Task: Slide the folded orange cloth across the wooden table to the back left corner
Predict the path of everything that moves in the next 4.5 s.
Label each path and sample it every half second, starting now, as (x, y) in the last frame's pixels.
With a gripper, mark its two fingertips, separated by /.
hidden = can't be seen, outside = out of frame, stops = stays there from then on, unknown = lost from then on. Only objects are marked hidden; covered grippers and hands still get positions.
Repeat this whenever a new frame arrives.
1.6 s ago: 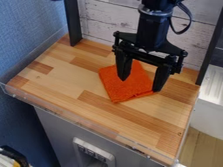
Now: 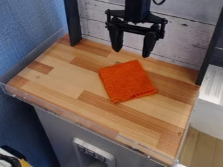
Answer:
folded orange cloth: (127, 81) (127, 81) (127, 81) (127, 81) (127, 81) (124, 80) (111, 76) (90, 69) (76, 62) (70, 57)
black robot gripper: (117, 52)/(145, 58) (121, 50)/(144, 56) (128, 61)/(138, 63) (130, 76)/(135, 77) (132, 86)/(136, 87) (129, 89)/(133, 90) (115, 86)/(118, 87) (92, 80)/(95, 80) (76, 72)/(80, 73) (70, 66)/(73, 67)

